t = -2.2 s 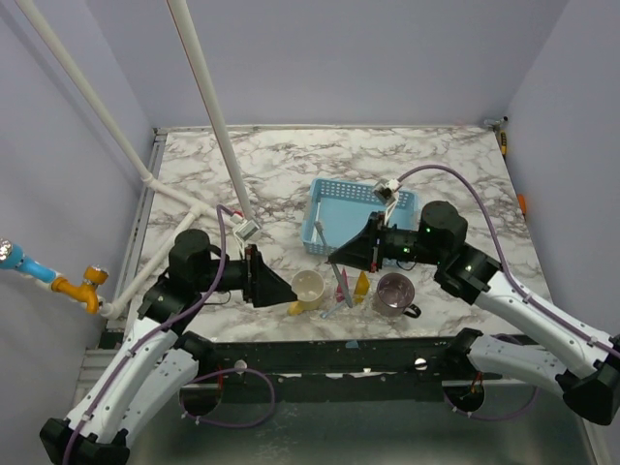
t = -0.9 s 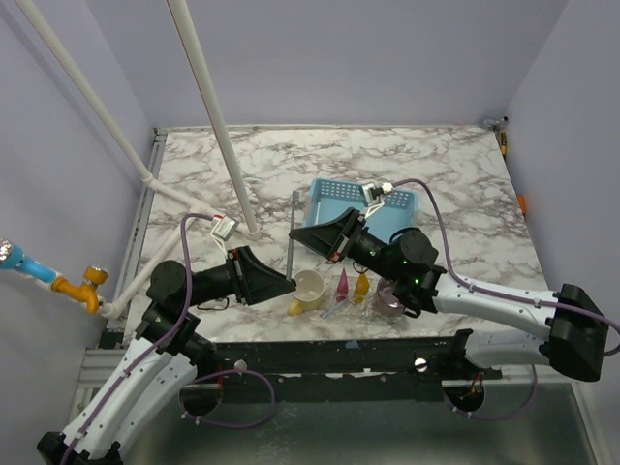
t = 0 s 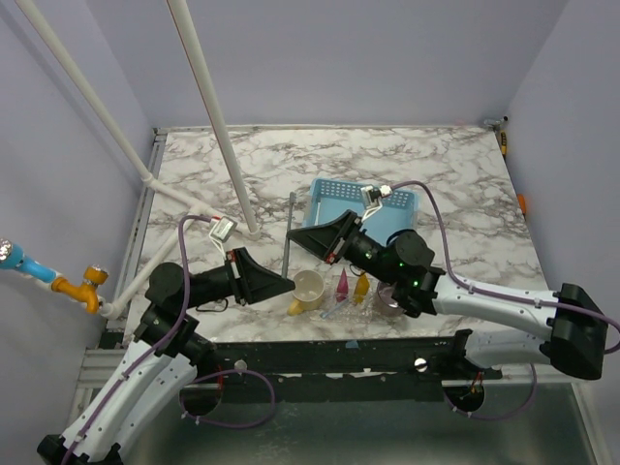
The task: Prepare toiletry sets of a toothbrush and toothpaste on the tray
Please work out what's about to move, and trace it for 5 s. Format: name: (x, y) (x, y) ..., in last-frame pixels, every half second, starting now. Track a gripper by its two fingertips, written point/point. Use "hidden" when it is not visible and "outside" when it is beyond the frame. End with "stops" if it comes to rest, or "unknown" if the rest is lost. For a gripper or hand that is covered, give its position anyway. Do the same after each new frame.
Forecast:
grey toothbrush: (288, 237) (286, 254) (279, 278) (281, 292) (273, 291) (266, 288) stops
robot's left gripper: (295, 282)/(294, 283) (289, 298)/(289, 298) (276, 322)/(276, 323) (271, 338)/(271, 339) (267, 341)/(267, 342) (254, 329)/(255, 330) (250, 333)/(251, 334) (249, 329)/(250, 330) stops
robot's right gripper: (288, 232)/(289, 231) (294, 241)/(301, 235) (300, 250)/(309, 241) (301, 271)/(306, 262) (295, 271)/(300, 265) (287, 261)/(296, 259) (276, 256)/(287, 258) (276, 262)/(285, 264) (277, 267)/(285, 269) (275, 267)/(280, 269) (276, 268)/(277, 269)

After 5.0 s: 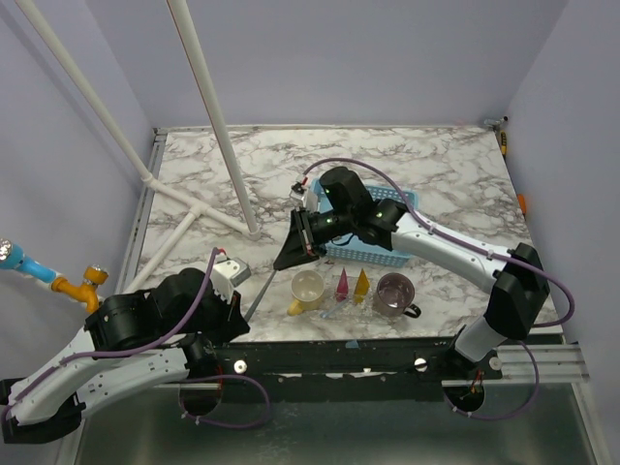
grey toothbrush: (264, 288) (281, 288) (312, 283) (348, 264) (354, 275) (345, 299) hidden hidden hidden hidden (378, 300)
robot's left gripper: (248, 328)/(249, 329) (249, 313)/(263, 327) (262, 299)/(278, 314) (263, 285)/(282, 303) (259, 272)/(281, 286) (263, 272)/(283, 285) stops
robot's right gripper: (276, 268)/(277, 269) (291, 268)/(292, 268) (330, 260)/(330, 260) (363, 249)/(364, 247) (364, 257)/(365, 255) (341, 291)/(342, 289) (359, 289)/(360, 287) (363, 289)/(365, 288) (362, 292)/(363, 291) (364, 299)/(366, 298) (371, 299)/(373, 298)

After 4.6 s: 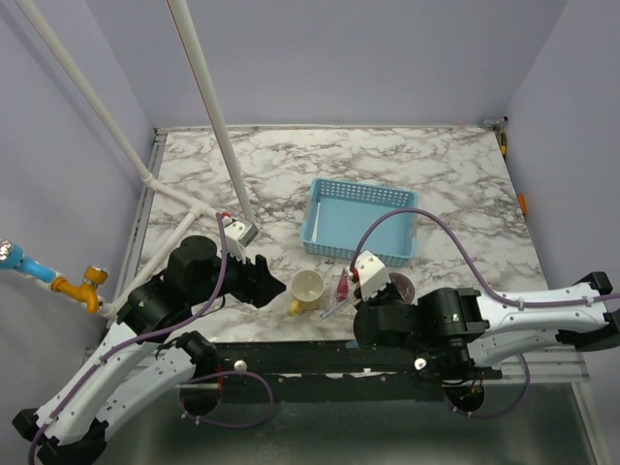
grey toothbrush: hidden (378, 300) (376, 299) (375, 301) (371, 305) (366, 310) stops
robot's left gripper: (267, 274)/(286, 286) (267, 274)/(286, 286) (267, 274)/(286, 286) (267, 273)/(286, 285) (267, 273)/(286, 285) (267, 273)/(286, 285) (266, 272)/(286, 284) (261, 250)/(284, 260) (234, 220)/(262, 224) (217, 224)/(248, 225) (210, 224)/(247, 225)
robot's right gripper: (366, 300)/(367, 299) (373, 298)/(375, 297) (374, 294)/(376, 293) (371, 294)/(373, 293) (368, 295)/(373, 294) (366, 296)/(374, 293) (361, 280)/(377, 275) (371, 226)/(388, 224) (398, 193)/(419, 196) (389, 203)/(424, 206) (387, 203)/(421, 206)

